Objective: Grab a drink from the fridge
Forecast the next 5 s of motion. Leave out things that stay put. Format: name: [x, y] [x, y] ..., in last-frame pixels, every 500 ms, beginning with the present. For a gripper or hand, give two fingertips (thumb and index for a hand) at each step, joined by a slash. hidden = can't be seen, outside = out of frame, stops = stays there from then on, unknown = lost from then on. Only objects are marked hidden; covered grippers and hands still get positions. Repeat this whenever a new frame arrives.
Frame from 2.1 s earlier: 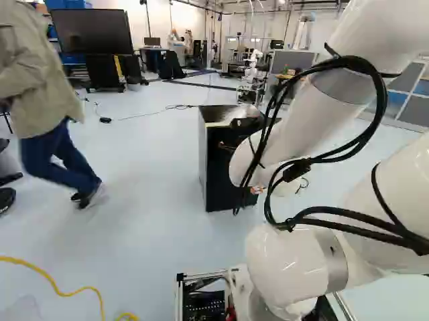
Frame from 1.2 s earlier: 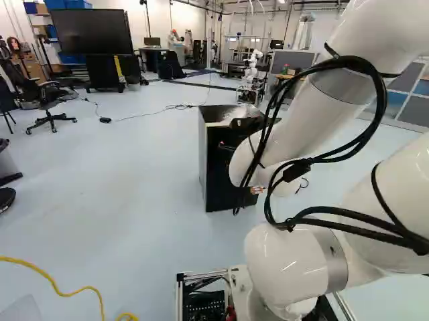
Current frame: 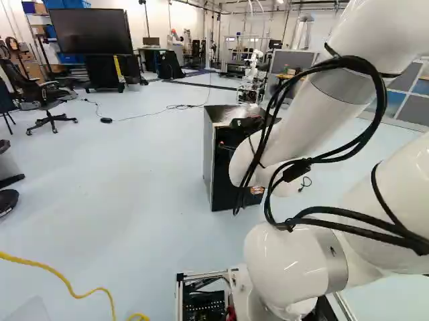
black mini fridge door: [243, 167] [246, 167] [249, 167] [252, 167] stops
human hand on the right: outside outside outside outside outside outside outside [125, 81]/[131, 86] outside outside [344, 100]/[349, 105]
robot's right gripper: [222, 144]/[251, 143] [222, 144]/[251, 143] [222, 144]/[251, 143] [222, 144]/[251, 143] [222, 144]/[251, 143] [222, 144]/[251, 143] [222, 144]/[251, 143] [222, 144]/[251, 143] [220, 144]/[249, 143] [216, 142]/[244, 141] [214, 136]/[242, 138]

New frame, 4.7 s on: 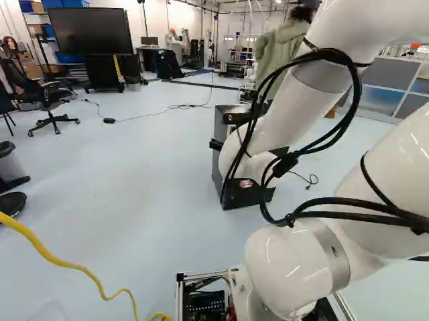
robot's right gripper: [214, 140]/[243, 140] [213, 135]/[241, 138] [213, 134]/[240, 139] [214, 133]/[240, 139] [216, 132]/[240, 140] [217, 133]/[240, 141] [219, 131]/[241, 140] [222, 130]/[243, 139] stops

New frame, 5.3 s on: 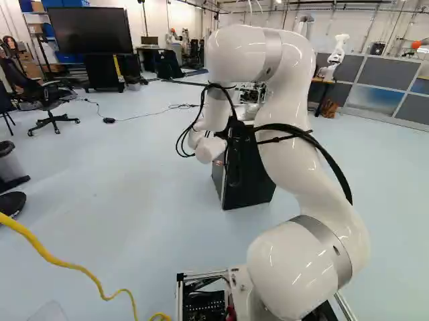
black mini fridge door: [253, 167] [253, 167] [254, 167] [255, 169] [259, 172] [264, 177] [268, 181] [271, 183] [277, 185] [285, 188] [290, 189]
robot's right gripper: [226, 129]/[247, 136] [228, 128]/[249, 135] [232, 128]/[253, 135] [234, 129]/[255, 137] [237, 134]/[259, 141] [241, 139]/[266, 146] [250, 145]/[276, 153] [260, 151]/[288, 160] [274, 156]/[304, 168] [290, 162]/[323, 176] [295, 164]/[328, 179]

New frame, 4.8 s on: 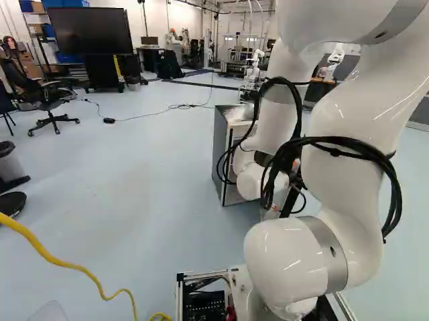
black mini fridge door: [289, 189] [292, 189] [293, 189] [295, 189] [301, 188] [307, 187] [311, 185] [313, 183] [314, 181] [315, 179] [316, 178]
robot's right gripper: [295, 164]/[328, 180] [294, 162]/[327, 177] [301, 160]/[332, 177] [310, 159]/[340, 177] [321, 158]/[349, 177] [332, 157]/[358, 177] [343, 156]/[367, 176] [352, 155]/[375, 176] [351, 157]/[375, 179] [333, 152]/[362, 170] [310, 147]/[341, 160]

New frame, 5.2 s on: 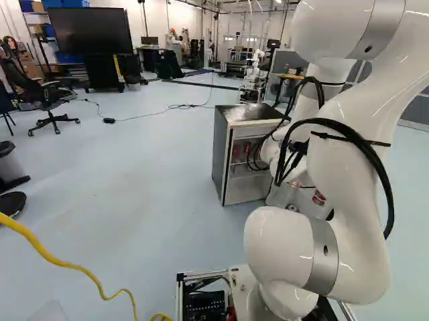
human hand on the left: outside outside outside outside outside outside outside outside [10, 320]/[8, 310] [14, 317]/[10, 304] [19, 314]/[13, 295]
robot's right gripper: [302, 145]/[333, 156] [285, 142]/[314, 149] [268, 145]/[295, 148] [252, 150]/[277, 150] [249, 155]/[272, 154] [248, 158]/[270, 157] [246, 161]/[268, 161] [244, 162]/[265, 161] [245, 158]/[265, 157] [249, 155]/[269, 154] [247, 153]/[266, 151]

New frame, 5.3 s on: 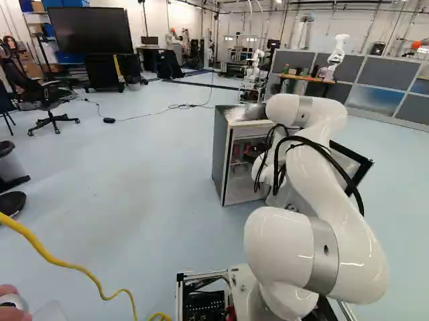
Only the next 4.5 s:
robot's right gripper: [245, 152]/[264, 150] [241, 152]/[258, 148] [237, 154]/[254, 150] [235, 154]/[252, 149] [235, 156]/[251, 151] [234, 156]/[250, 151] [234, 155]/[249, 150] [233, 155]/[248, 150] stops

